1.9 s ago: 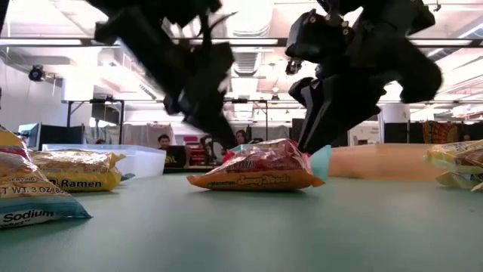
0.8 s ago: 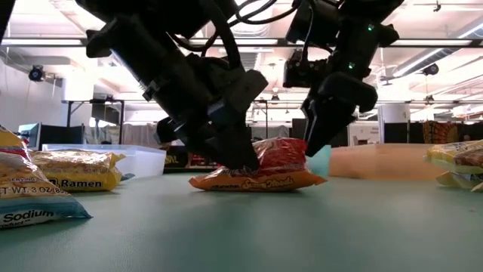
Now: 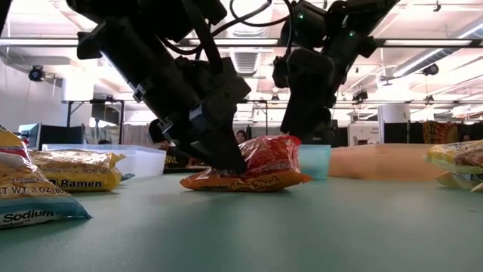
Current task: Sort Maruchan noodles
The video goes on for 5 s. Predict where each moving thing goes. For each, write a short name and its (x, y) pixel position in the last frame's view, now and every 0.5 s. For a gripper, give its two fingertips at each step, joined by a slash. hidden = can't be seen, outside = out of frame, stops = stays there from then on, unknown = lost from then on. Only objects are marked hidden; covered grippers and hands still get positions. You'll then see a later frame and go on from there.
red and orange Saucy Noodles packet: (253, 165) (253, 165) (252, 165) (251, 165) (250, 165) (251, 165) (257, 165) (278, 150) (315, 126) (360, 107) (380, 108)
robot's left gripper: (217, 193)/(228, 195) (217, 194)/(228, 196) (219, 191)/(229, 194) (218, 190)/(228, 194) (219, 185)/(229, 189) (222, 179)/(233, 182) (224, 146)/(235, 146) (222, 125)/(233, 123) (212, 116)/(223, 115) stops
robot's right gripper: (285, 129)/(290, 141) (278, 124)/(285, 137) (262, 123)/(273, 141) (255, 134)/(265, 155) (256, 135)/(266, 158) (265, 146)/(269, 159) (278, 156)/(279, 159) (293, 133)/(293, 135) (324, 109)/(324, 109) (363, 89)/(363, 89) (383, 93)/(383, 93)

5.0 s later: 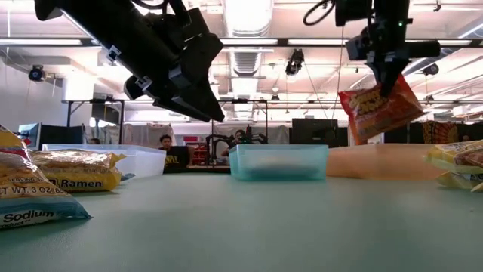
red and orange Saucy Noodles packet: (380, 108) (381, 119) (381, 131) (392, 143) (396, 149) stops
yellow Maruchan ramen packet: (69, 171) (69, 171) (69, 171) (69, 171) (69, 171) (70, 171) (71, 171) (124, 173) (167, 174) (175, 174) (185, 174)
robot's left gripper: (210, 118)/(221, 117) (211, 119)/(222, 118) (212, 118)/(223, 117) (212, 117)/(223, 116) (163, 119)/(172, 119) (37, 130)/(41, 132) (25, 149)/(29, 155) (128, 162)/(135, 164) (173, 130)/(181, 132) (107, 144)/(112, 147) (135, 162)/(142, 162)
robot's right gripper: (383, 93)/(383, 93) (392, 117)/(391, 116) (386, 118)/(386, 118) (380, 115)/(376, 113) (341, 92)/(342, 93) (283, 53)/(282, 62) (263, 108)/(265, 115) (246, 94)/(248, 101) (237, 104)/(241, 111) (210, 120)/(215, 127) (201, 135)/(206, 140)

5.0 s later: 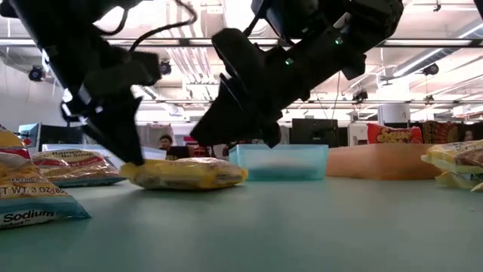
yellow Maruchan ramen packet: (185, 174) (186, 173) (188, 169) (192, 162) (192, 160) (192, 160) (194, 159) (197, 156) (202, 142) (198, 114) (171, 102)
robot's left gripper: (135, 162)/(142, 162) (143, 152)/(150, 151) (146, 148)/(157, 146) (150, 150)/(171, 142) (164, 143)/(187, 133) (165, 152)/(189, 141) (181, 157)/(204, 145) (188, 157)/(202, 149) (198, 134)/(207, 128) (196, 105)/(202, 101) (173, 90)/(177, 90)
robot's right gripper: (201, 135)/(206, 140) (219, 153)/(222, 154) (228, 180)/(232, 177) (245, 195)/(247, 191) (246, 197)/(248, 192) (246, 197)/(248, 192) (246, 197)/(248, 193) (248, 186)/(250, 182) (282, 177)/(282, 173) (295, 181)/(294, 177) (296, 181)/(295, 177)

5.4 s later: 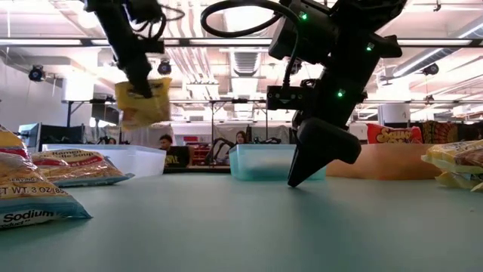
yellow Maruchan ramen packet: (143, 104) (125, 134) (132, 152) (131, 159) stops
yellow Maruchan ramen packet: (469, 159) (469, 159) (469, 159) (469, 159) (469, 159) (469, 159) (469, 159) (467, 160) (463, 161) (438, 164) (379, 170)
yellow Maruchan ramen packet: (474, 176) (474, 176) (474, 176) (474, 176) (474, 176) (474, 176) (474, 176) (473, 176) (471, 176) (467, 175) (460, 173)
robot's left gripper: (145, 96)/(146, 99) (133, 123)/(132, 125) (136, 140)/(138, 142) (150, 132)/(155, 133) (166, 137)/(173, 131) (215, 111)/(219, 98) (230, 87)/(232, 70) (248, 57)/(248, 33) (248, 54)/(248, 29) (252, 49)/(251, 23) (252, 49)/(252, 24)
robot's right gripper: (296, 182)/(296, 177) (305, 184)/(303, 179) (309, 178)/(307, 173) (309, 170)/(307, 165) (322, 143)/(322, 140) (390, 143)/(390, 145) outside outside outside outside (396, 137)/(397, 136)

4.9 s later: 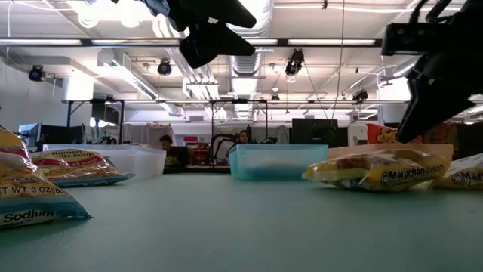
yellow Maruchan ramen packet: (379, 170) (379, 170) (370, 169) (367, 171) (366, 170) stops
robot's left gripper: (252, 49)/(252, 23) (252, 49)/(251, 25) (251, 51)/(250, 28) (266, 49)/(269, 23) (311, 102)/(326, 73) (290, 137)/(308, 117) (278, 142)/(297, 127) (304, 152)/(322, 130) (304, 154)/(322, 132) (298, 159)/(315, 138) (320, 173)/(339, 149)
robot's right gripper: (401, 138)/(400, 135) (371, 140)/(377, 144) (392, 178)/(388, 174) (391, 140)/(379, 134) (404, 157)/(399, 155) (394, 179)/(390, 174) (392, 186)/(389, 181) (392, 186)/(389, 181) (393, 187)/(389, 182) (391, 186)/(387, 181) (376, 179)/(373, 175)

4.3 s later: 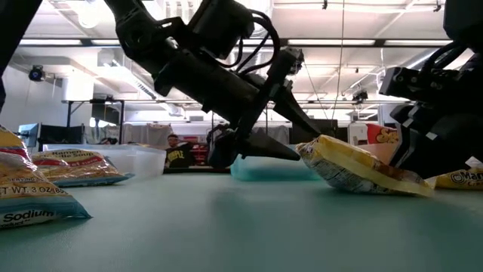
yellow Maruchan ramen packet: (364, 166) (365, 167) (367, 167) (339, 159) (265, 136) (192, 113) (137, 105) (119, 126) (114, 148) (113, 156) (113, 156)
robot's left gripper: (300, 155)/(317, 134) (310, 178)/(329, 155) (322, 171)/(335, 155) (328, 154)/(329, 153) (282, 107)/(282, 107) (189, 85)/(189, 85) (135, 97)/(135, 97) (123, 115)/(123, 115) (123, 138)/(123, 140) (121, 121)/(124, 128) (171, 106)/(178, 106)
robot's right gripper: (392, 186)/(389, 181) (379, 180)/(376, 175) (377, 180)/(375, 175) (394, 153)/(389, 152) (393, 135)/(388, 135) (395, 148)/(390, 147) (395, 160)/(390, 158) (395, 161)/(390, 159) (395, 161)/(390, 159) (392, 155)/(387, 153) (432, 137)/(429, 140)

